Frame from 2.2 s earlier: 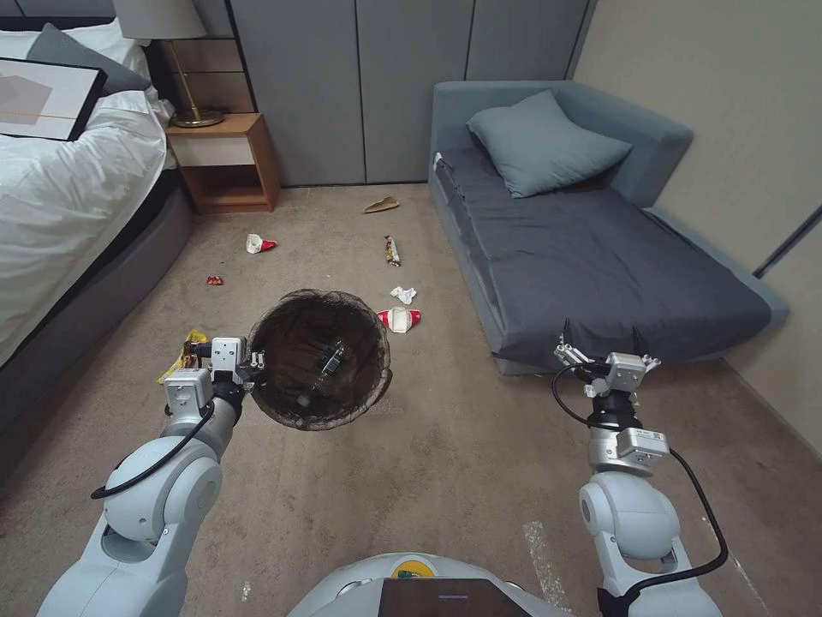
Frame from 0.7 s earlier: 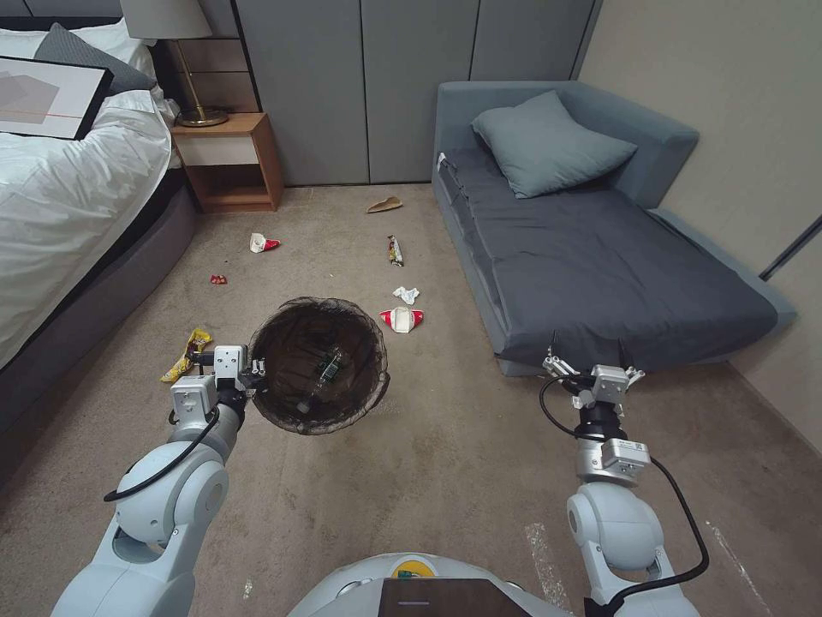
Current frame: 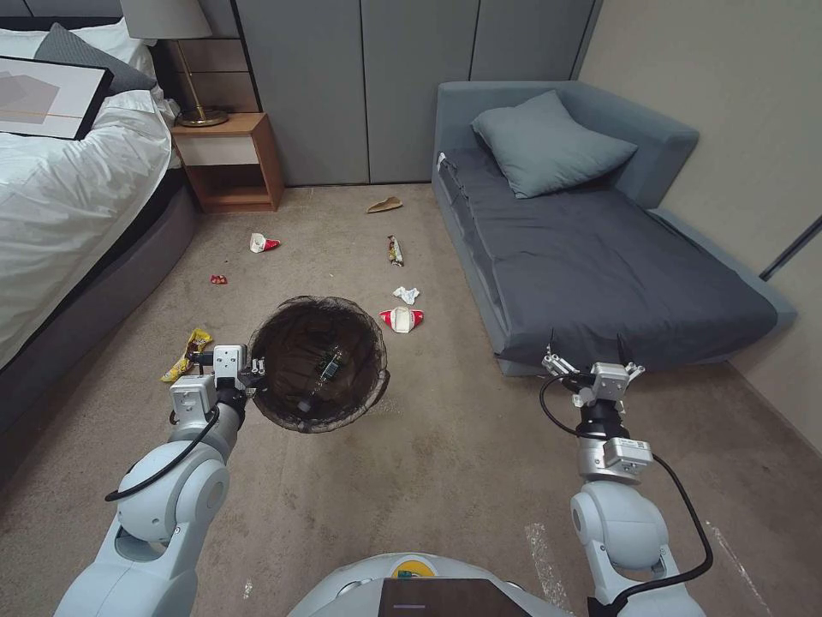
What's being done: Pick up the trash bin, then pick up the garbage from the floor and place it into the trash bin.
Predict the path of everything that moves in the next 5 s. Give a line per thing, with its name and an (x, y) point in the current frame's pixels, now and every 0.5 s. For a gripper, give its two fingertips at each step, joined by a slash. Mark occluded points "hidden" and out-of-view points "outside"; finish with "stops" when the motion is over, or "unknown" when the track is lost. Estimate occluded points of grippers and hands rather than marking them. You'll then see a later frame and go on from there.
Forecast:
crushed red and white paper bowl: (402, 320) (403, 325) (403, 332) (404, 341) (406, 349) (406, 360) (407, 374) (408, 392) (408, 411) (407, 425) (408, 434)
crumpled white tissue: (406, 294) (408, 299) (408, 305) (409, 312) (410, 320) (410, 329) (410, 340) (411, 354) (412, 369) (413, 381) (414, 388)

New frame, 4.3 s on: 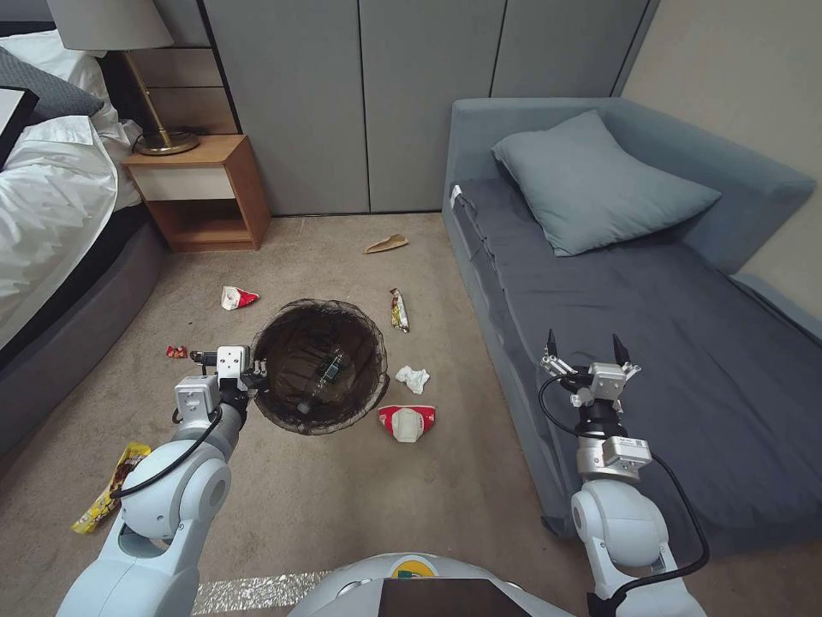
crushed red and white paper bowl: (407, 422) (408, 431) (409, 440) (412, 447) (423, 447) (431, 448) (437, 449) stops
crumpled white tissue: (412, 378) (413, 385) (414, 393) (418, 399) (431, 400) (440, 401) (446, 402) stops
robot's right gripper: (615, 336)/(553, 331) (616, 335)/(554, 329) (617, 335)/(555, 329) (616, 337)/(555, 330) (616, 337)/(555, 330) (617, 336)/(556, 330) (618, 336)/(557, 329) (617, 337)/(556, 330) (625, 341)/(562, 333) (581, 356)/(529, 352) (554, 372)/(509, 376)

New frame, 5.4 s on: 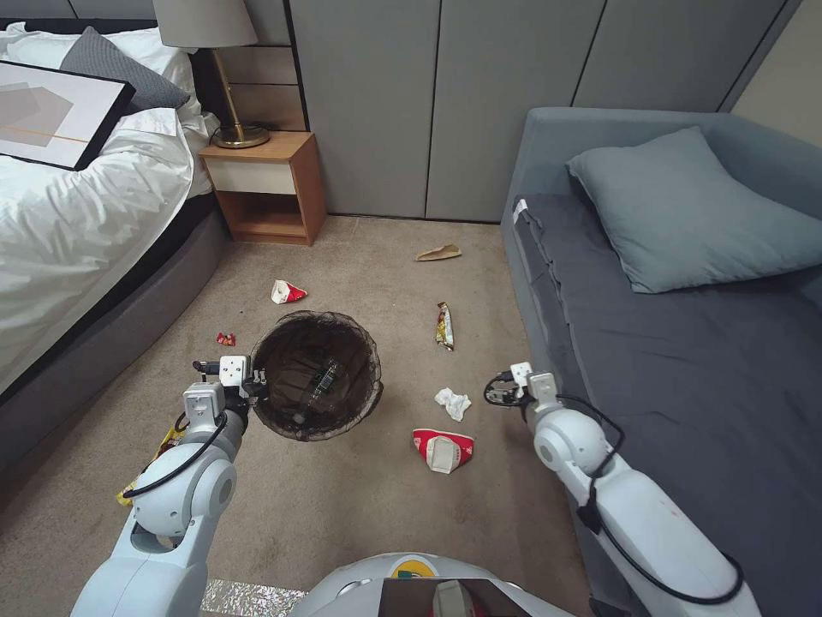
crushed red and white paper bowl: (442, 449) (442, 449) (442, 449) (442, 449) (443, 449) (446, 447) (460, 455) (467, 456) (483, 426) (497, 366) (491, 315)
robot's right gripper: (530, 377)/(489, 385) (481, 399)/(445, 415) (453, 418)/(421, 442) (446, 436)/(415, 461) (456, 442)/(426, 466) (453, 438)/(428, 456) (452, 436)/(443, 442) (454, 439)/(454, 439) (467, 414)/(467, 414) (486, 347)/(486, 347) (479, 295)/(479, 296)

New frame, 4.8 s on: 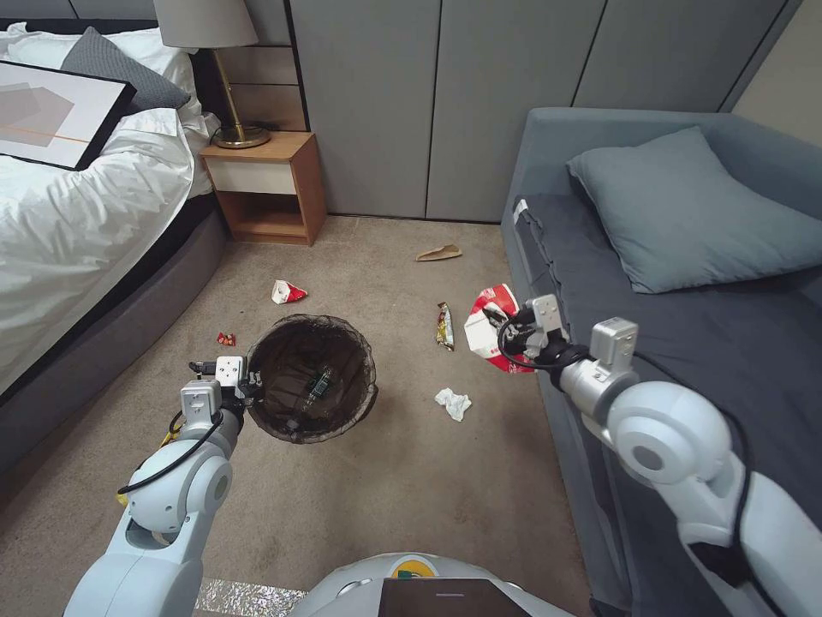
trash bin with black liner: (312, 378) (312, 378) (309, 379) (307, 381) (304, 381) stops
crushed red and white paper bowl: (500, 330) (478, 291) (437, 270) (374, 273) (332, 308) (318, 342) (307, 369) (318, 374) (314, 394) (308, 406) (313, 407)
robot's left gripper: (256, 359)/(258, 358) (255, 360)/(257, 360) (254, 360)/(255, 360) (252, 363)/(253, 363) (247, 363)/(249, 363) stops
robot's right gripper: (489, 311)/(488, 311) (470, 274)/(470, 274) (429, 251)/(429, 251) (347, 249)/(347, 249) (317, 287)/(317, 288) (316, 325)/(316, 326) (272, 355)/(272, 356) (296, 360)/(295, 360) (307, 360)/(290, 367) (318, 341)/(279, 358) (369, 298)/(327, 310)

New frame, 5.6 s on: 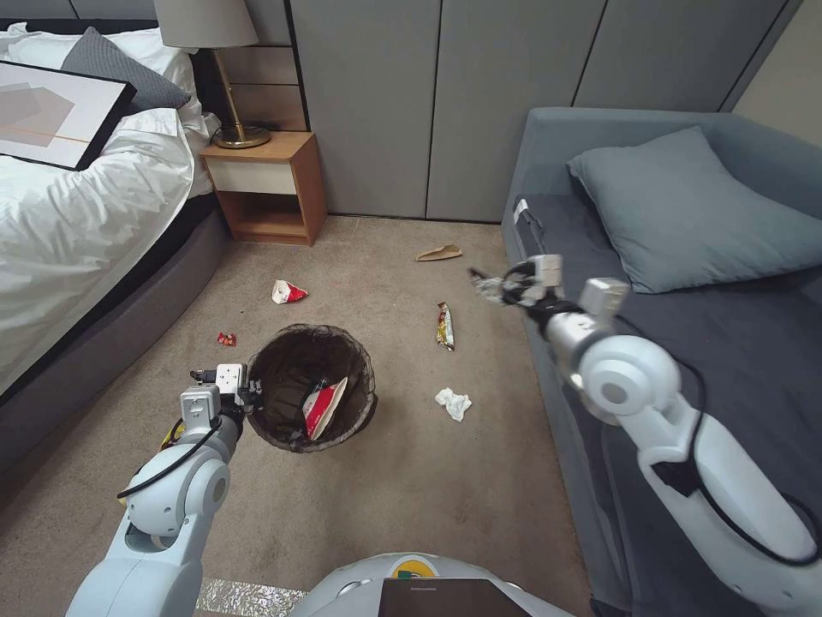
crumpled white tissue: (452, 404) (452, 404) (452, 404) (452, 404) (452, 404) (452, 404) (452, 404) (454, 414) (457, 443) (462, 470) (462, 473)
robot's right gripper: (512, 267)/(467, 269) (632, 308)/(577, 296) (691, 336)/(623, 319) (684, 350)/(617, 334) (686, 353)/(618, 336) (706, 359)/(634, 342) (705, 353)/(634, 335) (699, 348)/(631, 331) (692, 349)/(625, 333) (691, 343)/(621, 331) (558, 340)/(509, 338)

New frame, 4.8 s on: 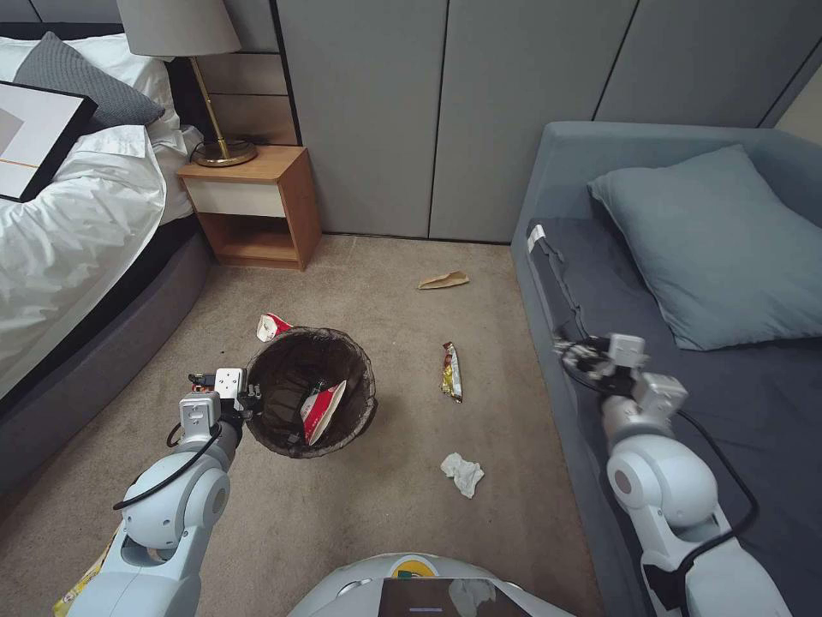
robot's right gripper: (624, 335)/(567, 326) (518, 355)/(476, 358) (481, 404)/(442, 407) (467, 441)/(429, 445) (483, 463)/(445, 466) (488, 463)/(450, 466) (478, 468)/(440, 472) (478, 471)/(443, 474) (478, 474)/(448, 477) (468, 487)/(451, 489) (454, 479)/(454, 479)

